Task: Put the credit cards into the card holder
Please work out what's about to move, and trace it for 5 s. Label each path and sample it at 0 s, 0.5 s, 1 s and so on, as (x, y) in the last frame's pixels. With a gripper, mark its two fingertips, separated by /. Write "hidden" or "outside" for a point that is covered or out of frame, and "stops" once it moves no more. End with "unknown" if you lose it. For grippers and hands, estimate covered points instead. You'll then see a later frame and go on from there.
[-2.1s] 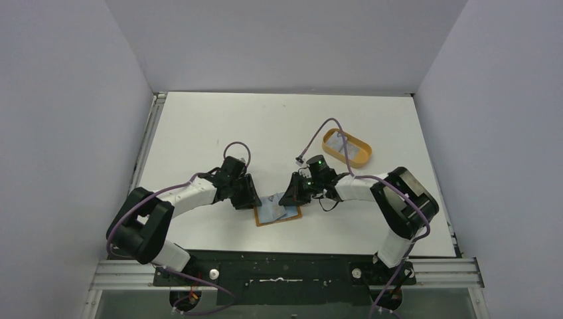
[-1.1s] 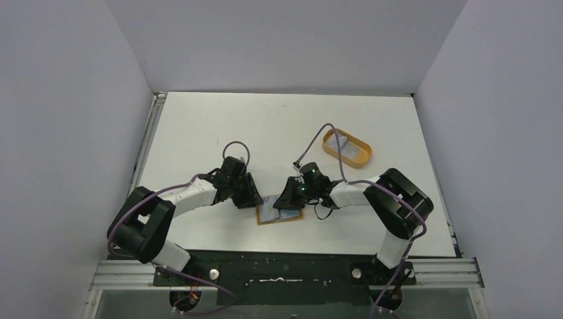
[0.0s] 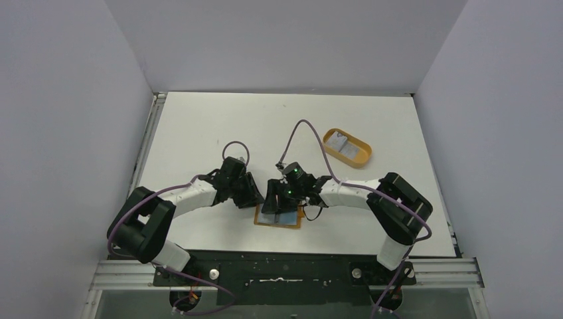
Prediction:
silver credit card: (337, 142) (337, 142) hidden (337, 142) (337, 142) (337, 142) (337, 142) (337, 142) (338, 139) (328, 158) (311, 192)
robot's left gripper: (259, 204)/(264, 201) (252, 205)/(261, 201) (231, 199)/(252, 190) (230, 205)/(251, 197) (232, 207)/(251, 199) (233, 208)/(252, 200) (234, 208)/(252, 200) (234, 208)/(252, 200) (234, 206)/(252, 199) (231, 200)/(252, 191) (238, 212)/(259, 207)
robot's right gripper: (263, 211)/(273, 211) (272, 204)/(289, 203) (327, 147)/(342, 156) (336, 139)/(349, 149) (336, 136)/(346, 145) (338, 141)/(344, 146) (341, 143)/(345, 147) (345, 141)/(345, 141) (349, 138)/(349, 138) (341, 121)/(341, 121) (311, 187)/(311, 187)

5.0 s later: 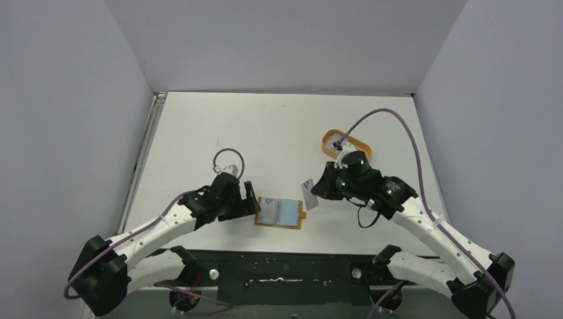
silver credit card: (310, 194) (322, 201) (320, 206) (320, 209) (318, 211) (309, 214) (302, 215) (301, 216) (298, 216) (300, 213) (303, 211)
robot's left gripper: (239, 214)/(259, 209) (253, 207)/(273, 206) (270, 204)/(289, 207) (277, 202)/(295, 209) (278, 203)/(288, 207) (282, 205)/(283, 205) stops
robot's right gripper: (313, 190)/(313, 190) (324, 198)/(324, 198) (321, 203)/(321, 203) (322, 206)/(322, 206) (323, 205)/(323, 205) (310, 210)/(310, 210) (303, 211)/(303, 211) (302, 211)/(302, 211) (300, 212)/(300, 212) (308, 201)/(308, 201) (304, 210)/(304, 210)

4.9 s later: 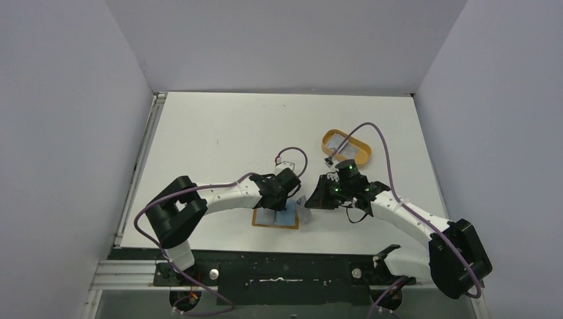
silver credit card: (304, 209) (301, 215) (302, 209) (299, 208) (295, 212) (289, 216) (281, 216) (278, 214) stops
robot's left gripper: (279, 205)/(279, 205) (278, 205)/(278, 205) (277, 206)/(277, 206) (276, 205)/(276, 205) (275, 206)/(275, 206) (275, 206)/(275, 206) (263, 197)/(275, 199) (241, 204)/(255, 203) (234, 209)/(246, 206) (235, 215)/(245, 211) (239, 212)/(248, 208)
robot's right gripper: (306, 205)/(306, 205) (302, 211)/(302, 211) (305, 206)/(305, 206) (300, 206)/(300, 206) (298, 207)/(298, 207) (289, 213)/(289, 213) (284, 211)/(284, 211) (269, 205)/(269, 205) (275, 197)/(275, 197) (278, 207)/(278, 207) (278, 207)/(278, 207)

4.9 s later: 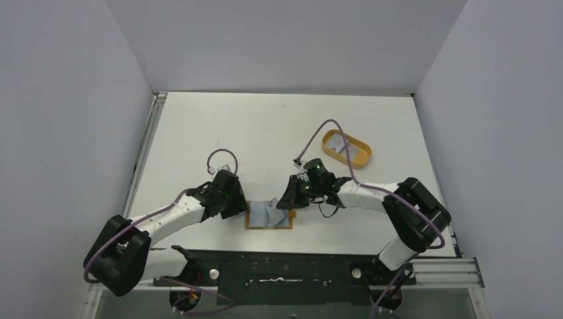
robot's left gripper: (239, 212)/(248, 208) (239, 212)/(248, 208) (242, 211)/(250, 208) (244, 210)/(252, 207) (245, 210)/(252, 207) (251, 206)/(254, 205) stops

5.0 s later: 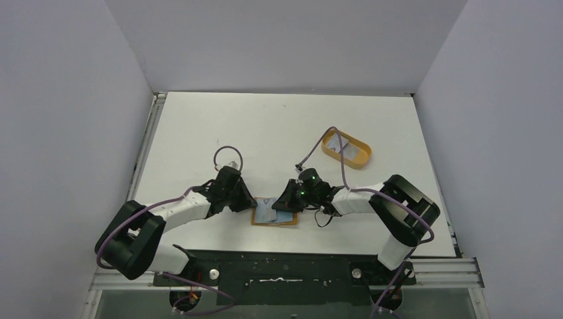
orange card holder: (274, 211) (276, 212) (276, 212) (279, 212) (282, 213) (282, 213) (280, 213) (279, 211) (278, 208) (271, 207) (263, 207)
robot's left gripper: (255, 205)/(256, 205) (248, 214)/(254, 211) (249, 215)/(251, 214) (254, 213)/(254, 213) (249, 215)/(252, 214) (249, 211)/(258, 209) (256, 213)/(265, 211) (252, 214)/(260, 212) (265, 206)/(271, 205) (255, 212)/(262, 209) (238, 215)/(246, 212)
robot's right gripper: (273, 207)/(273, 207) (269, 205)/(276, 208) (269, 206)/(277, 208) (267, 208)/(275, 210) (275, 201)/(290, 202) (307, 211)/(321, 213) (301, 212)/(306, 213) (305, 207)/(305, 207) (293, 201)/(293, 201) (282, 196)/(282, 196) (267, 200)/(267, 200)

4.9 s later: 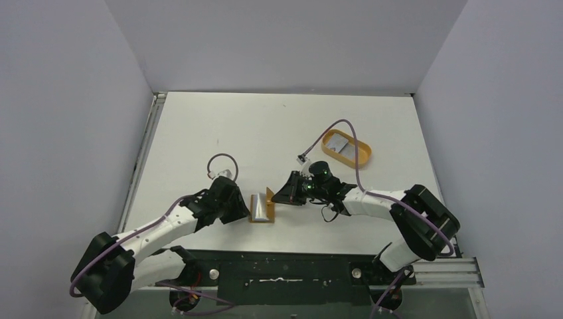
robot's left gripper: (242, 216)/(249, 214) (229, 218)/(241, 212) (222, 214)/(239, 204) (222, 206)/(240, 197) (227, 203)/(248, 195) (236, 204)/(257, 198) (243, 204)/(253, 201) (251, 197)/(252, 197) (252, 195)/(254, 195) stops
robot's right gripper: (272, 200)/(272, 200) (257, 203)/(257, 203) (249, 211)/(262, 208) (263, 202)/(276, 198) (265, 207)/(272, 206) (258, 209)/(266, 207) (265, 208)/(277, 206) (260, 202)/(272, 205) (259, 200)/(269, 207) (257, 201)/(263, 208) (259, 205)/(259, 206)

